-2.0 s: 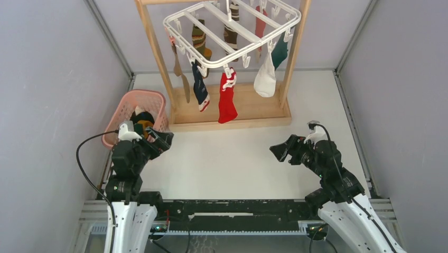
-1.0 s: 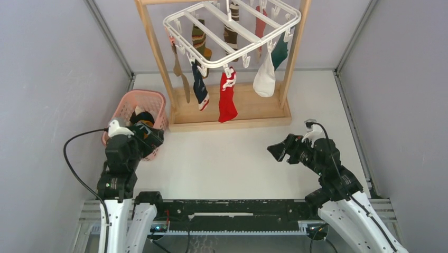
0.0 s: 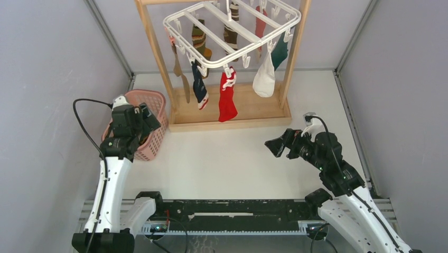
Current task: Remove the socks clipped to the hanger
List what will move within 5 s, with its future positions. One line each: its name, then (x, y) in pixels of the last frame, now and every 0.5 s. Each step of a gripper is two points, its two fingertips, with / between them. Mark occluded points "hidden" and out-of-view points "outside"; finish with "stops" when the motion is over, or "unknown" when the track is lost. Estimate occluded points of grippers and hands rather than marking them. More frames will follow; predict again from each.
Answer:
pink plastic basket: (136, 123) (136, 123) (136, 124) (135, 128) (128, 143) (145, 136) (176, 131) (211, 129) (238, 131) (253, 133) (254, 138)
red sock with white motif: (227, 96) (227, 96) (227, 96) (227, 96) (227, 96) (227, 96) (227, 96) (239, 91) (240, 87) (224, 102) (232, 91)
robot's left gripper: (137, 132)/(155, 121) (141, 131)/(159, 121) (147, 133)/(165, 123) (152, 136)/(162, 130) (151, 136)/(152, 136) (165, 135)/(166, 134) (197, 139)/(199, 139) (233, 148)/(234, 148) (250, 151)/(251, 152) (258, 154)/(259, 155) (257, 150)/(261, 159)
robot's right gripper: (266, 143)/(281, 141) (268, 143)/(283, 141) (269, 144)/(284, 142) (271, 144)/(287, 142) (273, 144)/(288, 143) (272, 144)/(288, 143) (275, 138)/(291, 138) (285, 134)/(302, 135) (292, 137)/(310, 138) stops

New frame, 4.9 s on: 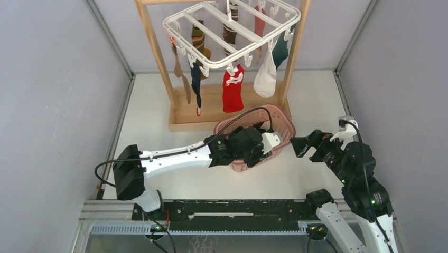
pink plastic basket: (254, 138) (254, 138) (255, 138) (255, 138) (256, 137) (262, 132) stops
red sock with white motif: (233, 89) (226, 100) (227, 97) (230, 96) (227, 98) (231, 94) (228, 101) (227, 102) (229, 101) (230, 99) (231, 97)
robot's left gripper: (257, 151)/(261, 159) (253, 138)/(264, 157) (236, 135)/(253, 154) (207, 154)/(227, 163) (214, 155)/(228, 158) (214, 138)/(224, 138) (201, 140)/(221, 140) (187, 144)/(207, 145) (168, 150)/(187, 149) (173, 144)/(193, 145) (199, 128)/(220, 132)
robot's right gripper: (292, 138)/(311, 139) (290, 139)/(308, 140) (281, 145)/(297, 147) (279, 149)/(294, 150) (279, 148)/(290, 148) (279, 149)/(289, 147) (276, 152)/(290, 150) (274, 151)/(288, 152) (274, 150)/(286, 151) (274, 151)/(288, 151) (274, 141)/(287, 141)

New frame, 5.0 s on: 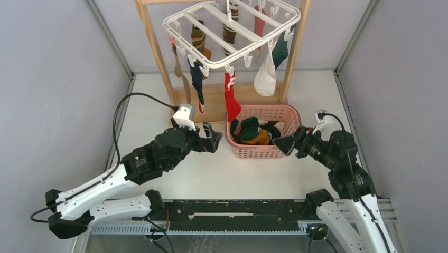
robot's left gripper: (200, 129)/(221, 133) (187, 131)/(208, 134) (183, 136)/(203, 139) (182, 136)/(202, 139) (182, 135)/(202, 139) (190, 121)/(211, 129) (200, 110)/(221, 118) (213, 120)/(230, 131) (216, 121)/(229, 129) (219, 125)/(223, 127) (221, 126)/(221, 126)
robot's right gripper: (274, 140)/(286, 139) (252, 120)/(265, 118) (230, 114)/(243, 107) (221, 110)/(234, 103) (223, 104)/(224, 104) (228, 109)/(228, 109) (235, 113)/(235, 113) (231, 120)/(231, 120) (228, 123)/(228, 123) stops

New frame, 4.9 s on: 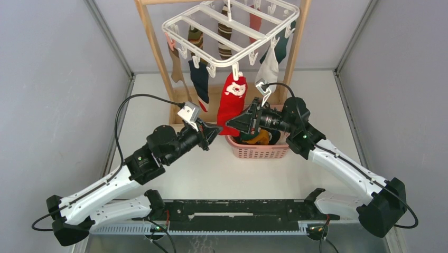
red sock with white motif: (232, 104) (226, 104) (219, 104) (217, 101) (216, 97) (216, 94) (215, 95) (215, 96) (214, 99) (209, 119) (210, 116)
robot's left gripper: (222, 126)/(222, 126) (216, 127)/(216, 127) (212, 127)/(212, 127) (210, 121)/(210, 121) (209, 114)/(209, 114) (207, 109)/(207, 109) stops
robot's right gripper: (226, 123)/(227, 121) (225, 127)/(234, 119) (232, 117)/(244, 104) (240, 89)/(250, 78) (237, 83)/(244, 71) (235, 75)/(241, 63) (227, 72)/(234, 61) (227, 65)/(232, 57) (227, 64)/(228, 61) (226, 65)/(228, 62) (224, 69)/(230, 61)

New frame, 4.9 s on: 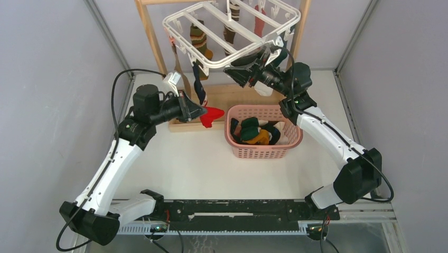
red sock with white motif: (211, 116) (208, 120) (221, 118) (237, 113) (254, 119) (268, 125) (275, 129) stops
white sock: (265, 75) (269, 76) (270, 74) (270, 69) (275, 57) (278, 51) (275, 57) (273, 61) (275, 62) (265, 74) (272, 66)
robot's left gripper: (207, 110)/(207, 110) (211, 111)/(211, 111) (221, 113)/(221, 113) (240, 105)/(240, 105) (262, 106)/(262, 106) (264, 112)/(272, 114) (261, 113)/(276, 119) (234, 110)/(250, 118) (199, 117)/(217, 119) (180, 121)/(198, 118) (180, 122)/(198, 119)
robot's right gripper: (224, 68)/(230, 61) (228, 76)/(237, 64) (257, 93)/(272, 82) (276, 105)/(293, 99) (283, 112)/(300, 109) (286, 116)/(303, 113) (284, 117)/(300, 114) (280, 117)/(294, 114) (274, 111)/(288, 109) (255, 108)/(268, 104) (259, 89)/(275, 88)

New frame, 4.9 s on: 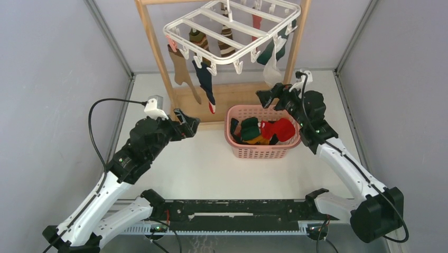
white sock: (272, 66) (265, 73) (271, 62) (271, 65) (264, 73) (257, 80) (250, 86) (242, 93) (237, 97) (238, 96) (241, 93)
robot's left gripper: (180, 122)/(198, 119) (182, 122)/(200, 119) (183, 122)/(201, 119) (184, 122)/(202, 120) (188, 123)/(205, 122) (195, 123)/(212, 124) (210, 123)/(227, 128) (214, 121)/(230, 128) (217, 122)/(232, 130) (224, 126)/(230, 128) (225, 126)/(233, 130)
robot's right gripper: (258, 91)/(274, 90) (264, 82)/(280, 82) (260, 81)/(268, 81) (263, 81)/(263, 81) (255, 85)/(255, 85) (246, 96)/(246, 96) (239, 104)/(239, 104) (233, 112)/(233, 112) (229, 116)/(229, 116) (231, 114)/(232, 113) (235, 113)/(235, 113)

